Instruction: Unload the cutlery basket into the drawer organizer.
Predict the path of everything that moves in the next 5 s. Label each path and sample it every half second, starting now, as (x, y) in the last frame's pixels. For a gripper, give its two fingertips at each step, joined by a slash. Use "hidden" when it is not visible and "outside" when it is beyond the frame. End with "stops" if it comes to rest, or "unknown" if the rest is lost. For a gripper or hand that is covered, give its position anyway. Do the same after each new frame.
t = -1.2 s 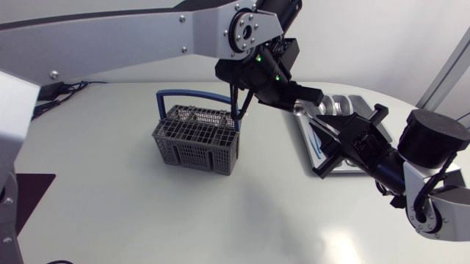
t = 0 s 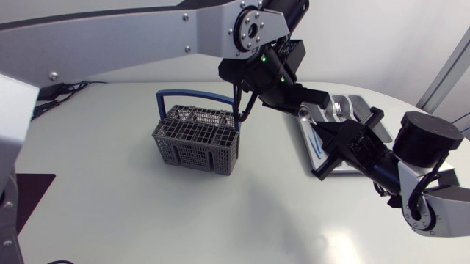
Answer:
small metal spoon: (317, 123) (318, 125) (335, 130) (349, 140) (361, 154) (367, 159) stops
robot's left gripper: (295, 118)/(295, 118) (291, 115)/(301, 118) (257, 63)/(290, 71) (213, 60)/(242, 74) (185, 64)/(212, 83) (176, 64)/(204, 88) (174, 68)/(200, 95) (158, 105)/(175, 128) (140, 126)/(143, 129) (153, 131)/(154, 132) (164, 130)/(165, 131)
robot's right gripper: (310, 125)/(311, 124) (311, 125)/(311, 125) (325, 134)/(325, 134) (347, 143)/(347, 143) (360, 154)/(360, 154) (364, 167)/(364, 163) (368, 164)/(368, 142) (299, 149)/(302, 130) (241, 163)/(241, 161) (222, 158)/(222, 158) (232, 149)/(232, 149)

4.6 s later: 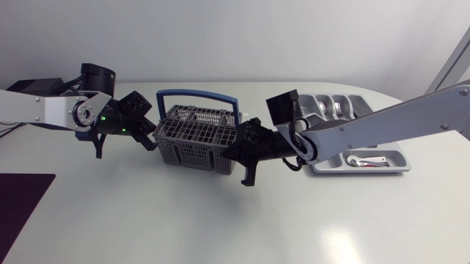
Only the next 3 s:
robot's left gripper: (157, 132)/(158, 133) (164, 128)/(164, 128) (113, 84)/(125, 95) (84, 102)/(119, 124) (72, 124)/(112, 143) (62, 146)/(105, 157) (62, 164)/(103, 167)
robot's right gripper: (222, 156)/(222, 156) (232, 149)/(232, 149) (252, 128)/(254, 122) (336, 116)/(355, 105) (381, 122)/(411, 113) (382, 144)/(415, 139) (374, 162)/(409, 162)

